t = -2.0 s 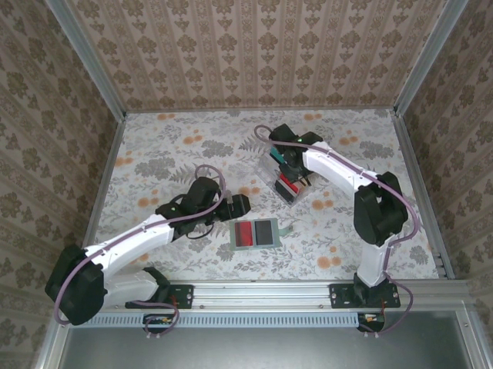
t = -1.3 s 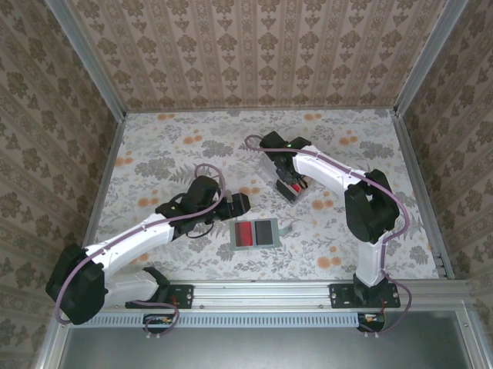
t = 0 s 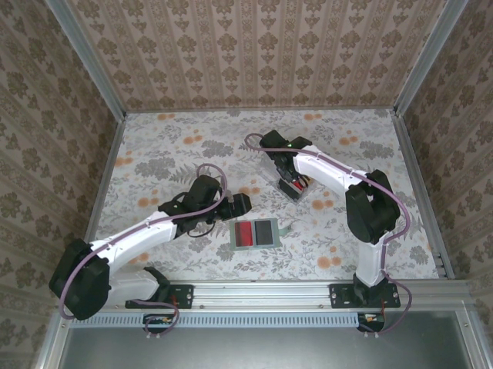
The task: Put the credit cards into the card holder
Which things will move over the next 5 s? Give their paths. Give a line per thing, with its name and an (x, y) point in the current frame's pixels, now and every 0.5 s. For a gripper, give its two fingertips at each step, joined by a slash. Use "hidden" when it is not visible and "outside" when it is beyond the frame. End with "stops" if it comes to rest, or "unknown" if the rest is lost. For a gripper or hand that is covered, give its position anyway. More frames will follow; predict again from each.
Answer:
orange card with black stripe: (302, 174) (302, 174) (302, 174) (303, 174) (304, 178) (297, 185) (282, 198) (264, 198) (257, 191) stops
robot's left gripper: (226, 212)/(248, 205) (227, 212)/(248, 205) (228, 212)/(249, 206) (228, 213)/(249, 206) (228, 212)/(249, 205) (228, 208)/(247, 200) (230, 207)/(248, 198) (237, 197)/(251, 187) (249, 190)/(254, 185) (252, 183)/(252, 183) (251, 183)/(251, 183)
robot's right gripper: (300, 170)/(305, 167) (301, 169)/(304, 167) (301, 169)/(302, 168) (300, 170)/(300, 170) (304, 167)/(304, 167) (301, 179)/(301, 179) (290, 195)/(290, 195) (267, 196)/(267, 196) (265, 190)/(265, 190) (262, 186)/(264, 188) (258, 182)/(261, 185)

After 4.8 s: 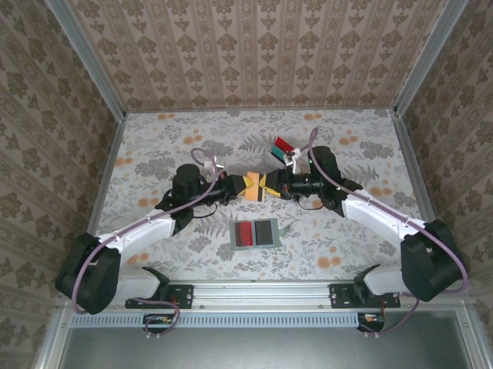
orange card with black stripe: (255, 187) (261, 193) (266, 203) (271, 215) (273, 225) (269, 222) (263, 219) (260, 221) (257, 221) (263, 221) (258, 229)
robot's left gripper: (251, 183)/(251, 183) (246, 188)/(249, 183) (222, 221)/(236, 214) (221, 234)/(236, 228) (225, 236)/(239, 230) (228, 235)/(240, 230) (232, 232)/(243, 229) (229, 225)/(242, 220) (229, 225)/(241, 221) (229, 226)/(241, 221) (229, 230)/(240, 226)
robot's right gripper: (260, 184)/(263, 187) (260, 184)/(260, 185) (276, 215)/(277, 215) (280, 223)/(280, 223) (276, 221)/(276, 221) (272, 218)/(272, 218) (266, 215)/(267, 215) (264, 217)/(264, 217) (261, 217)/(262, 217) (265, 217)/(266, 217) (262, 224)/(263, 224)

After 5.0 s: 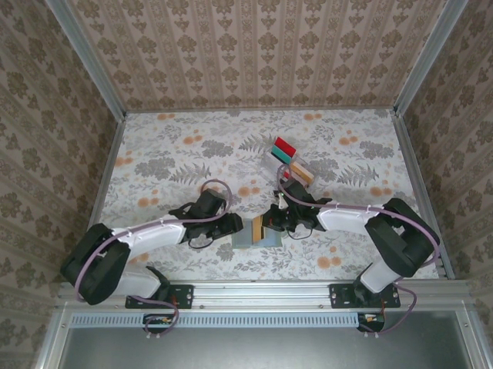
orange card with black stripe: (258, 229) (256, 230) (255, 230) (253, 231) (249, 232) (248, 234) stops
robot's right gripper: (262, 224)/(263, 224) (260, 226)/(261, 226) (259, 226)/(259, 226) (257, 228)/(258, 228) (250, 230)/(253, 231) (252, 231)/(258, 233) (249, 231)/(252, 232) (256, 231)/(260, 232) (253, 233)/(256, 234) (246, 231)/(249, 232) (254, 231)/(258, 232)

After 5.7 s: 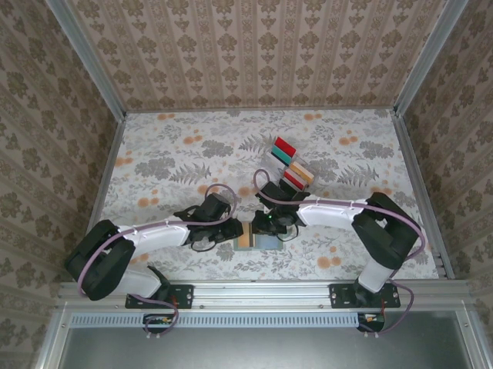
orange card with printed face: (301, 171) (301, 171) (301, 171) (301, 171) (296, 175) (288, 180) stops
clear stand with colored cards: (287, 169) (287, 169) (287, 169) (287, 169) (283, 171) stops
robot's left gripper: (233, 234)/(240, 231) (232, 233)/(240, 231) (226, 223)/(238, 220) (224, 220)/(236, 216) (223, 220)/(236, 215) (223, 220)/(236, 216) (222, 221)/(238, 216) (228, 218)/(245, 212) stops
robot's right gripper: (255, 231)/(259, 232) (265, 232)/(271, 233) (288, 185)/(300, 184) (310, 164)/(327, 169) (297, 170)/(311, 175) (290, 178)/(306, 178) (285, 177)/(298, 172) (285, 179)/(296, 173) (287, 178)/(297, 172) stops

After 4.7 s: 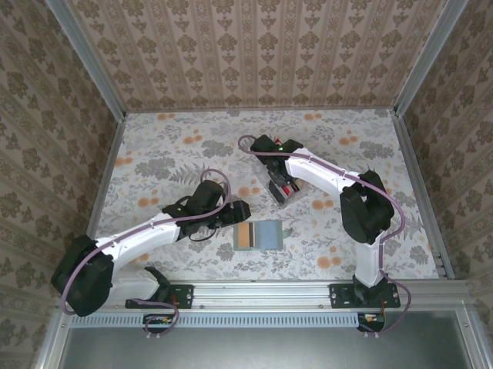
orange card with printed face: (290, 181) (291, 181) (292, 181) (293, 181) (293, 181) (293, 180) (293, 182) (274, 191) (262, 192) (259, 190) (252, 200)
robot's left gripper: (230, 218)/(247, 212) (230, 218)/(248, 213) (230, 218)/(248, 213) (231, 219)/(249, 213) (231, 219)/(249, 213) (231, 219)/(249, 213) (232, 213)/(249, 207) (239, 196)/(250, 188) (248, 193)/(255, 187) (253, 190)/(255, 187) (250, 193)/(251, 193)
robot's right gripper: (289, 177)/(297, 171) (290, 175)/(297, 170) (291, 174)/(296, 171) (291, 174)/(294, 172) (291, 174)/(293, 172) (290, 174)/(291, 174) (292, 171)/(293, 170) (277, 189)/(278, 189) (268, 190)/(269, 190) (265, 189)/(266, 189) (266, 195)/(270, 197)

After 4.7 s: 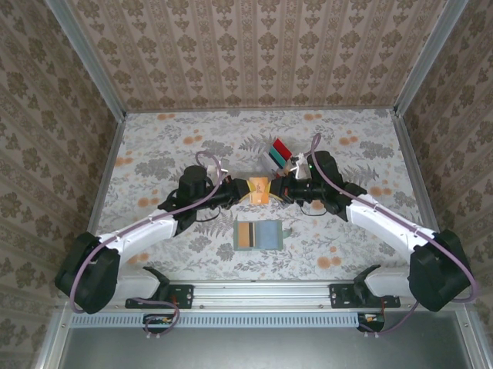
orange card with printed face: (259, 190) (247, 206) (245, 226) (248, 229) (251, 232) (254, 234) stops
robot's left gripper: (253, 189)/(254, 188) (243, 204)/(243, 203) (241, 221)/(241, 221) (247, 229)/(247, 229) (250, 228)/(250, 228) (250, 230)/(252, 230) stops
robot's right gripper: (266, 190)/(267, 191) (267, 207)/(272, 210) (271, 230)/(276, 231) (278, 231)/(283, 232) (279, 233)/(284, 234) (279, 233)/(284, 234) (279, 232)/(285, 233) (285, 234)/(289, 234) stops

